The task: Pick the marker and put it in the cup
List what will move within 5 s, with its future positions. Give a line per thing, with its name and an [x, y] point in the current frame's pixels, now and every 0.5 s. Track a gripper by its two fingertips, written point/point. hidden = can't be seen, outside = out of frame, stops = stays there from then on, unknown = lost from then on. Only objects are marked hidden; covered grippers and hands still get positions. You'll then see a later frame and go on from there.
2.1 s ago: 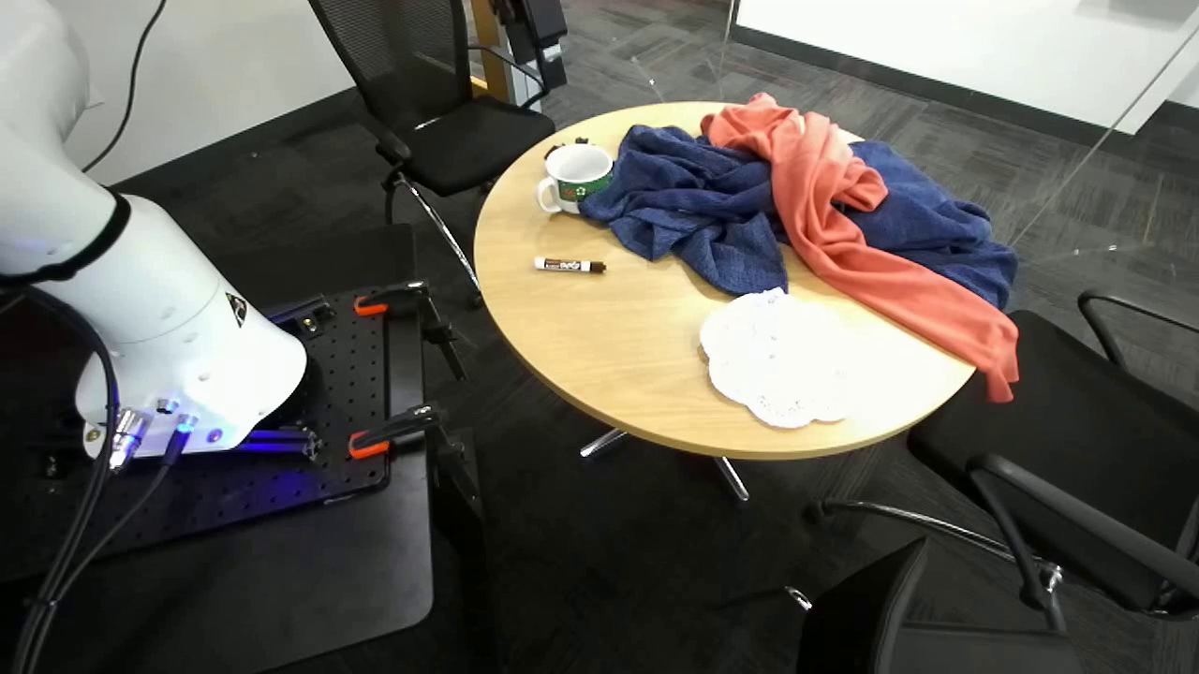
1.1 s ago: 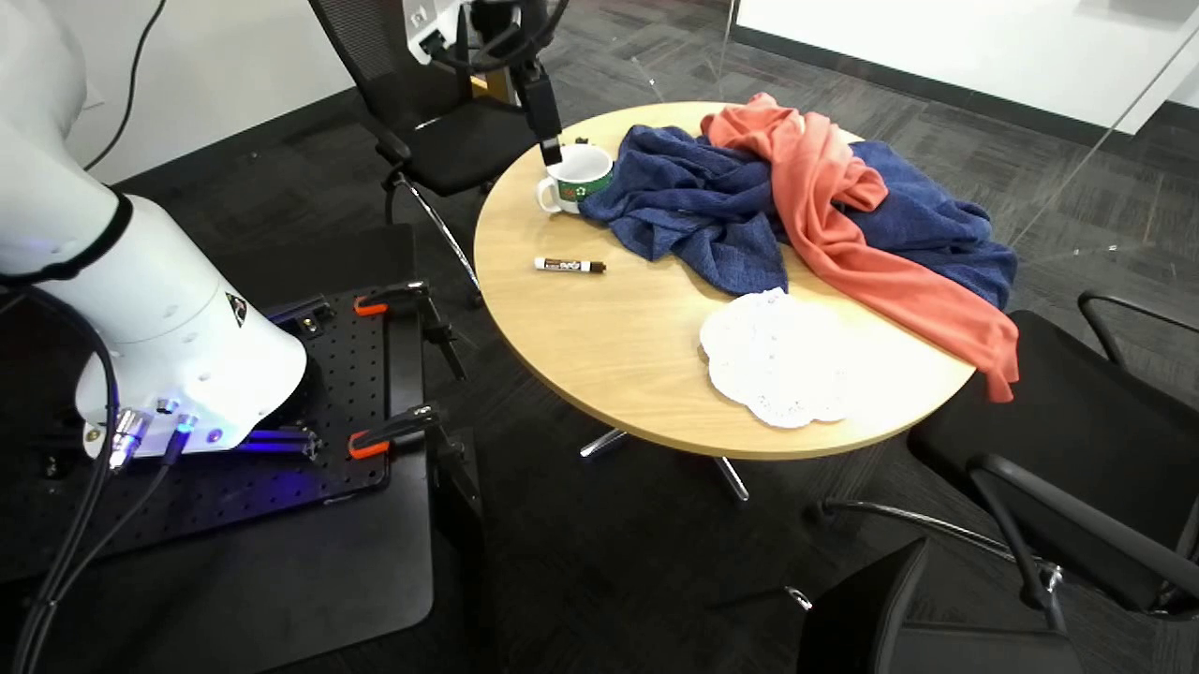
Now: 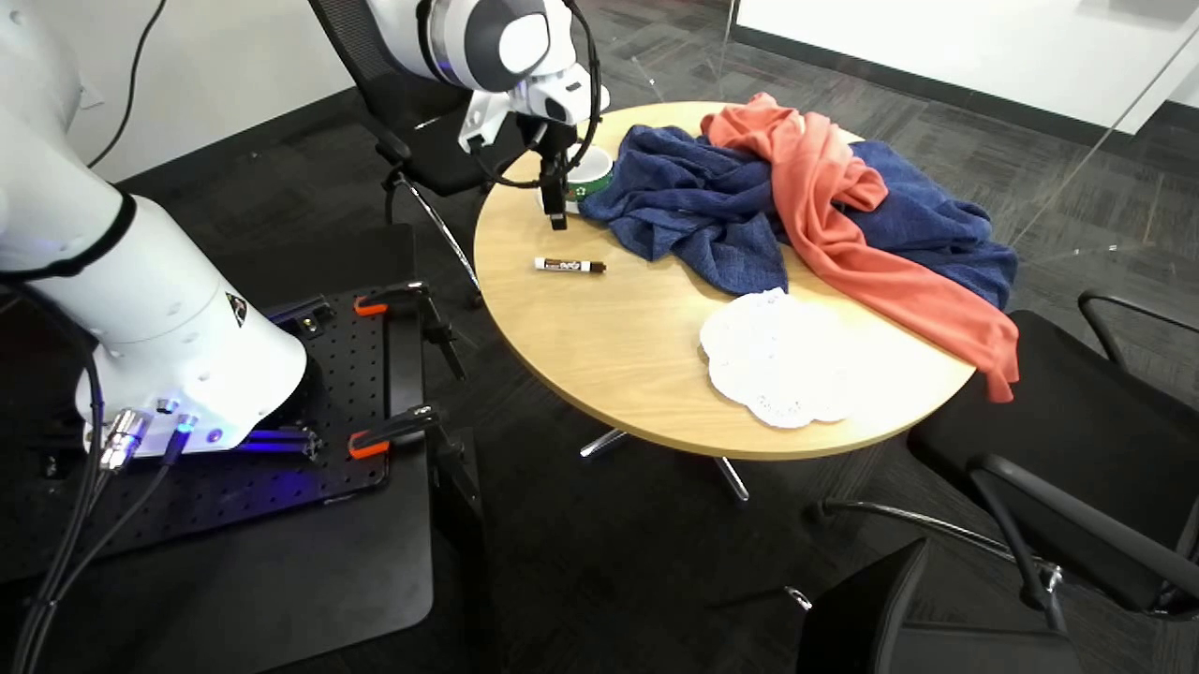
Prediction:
brown and white marker: [570, 266] [570, 266] [570, 266] [570, 266] [570, 266] [573, 259] [584, 211] [592, 155] [592, 144] [592, 134] [591, 129]
gripper: [562, 226]/[563, 193] [577, 253]/[578, 220] [581, 267]/[583, 234] [582, 274]/[585, 240] [582, 278]/[585, 259] [586, 266]/[586, 259] [599, 215]/[597, 207] [609, 155]/[605, 148] [610, 120]/[605, 114] [609, 122]/[603, 116] [614, 131]/[607, 125]

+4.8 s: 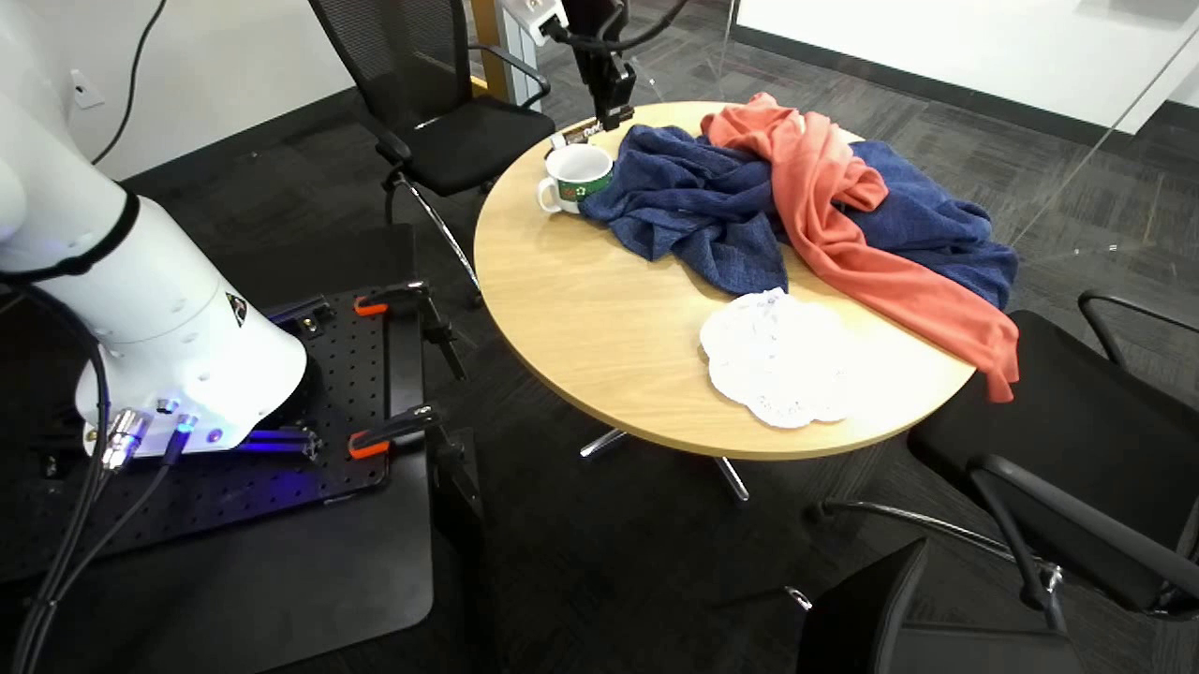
brown and white marker: [592, 127] [590, 131] [587, 128] [583, 115] [568, 105] [569, 108] [575, 110] [581, 124] [583, 141] hidden hidden
gripper: [613, 127]/[607, 121] [613, 132]/[606, 125] [609, 122]/[600, 116] [608, 100]/[597, 95] [583, 87]/[573, 83] [582, 89]/[572, 85] [583, 82]/[572, 79] [585, 98]/[575, 96] [585, 117]/[575, 114] [581, 135]/[570, 132] [595, 135]/[562, 127]

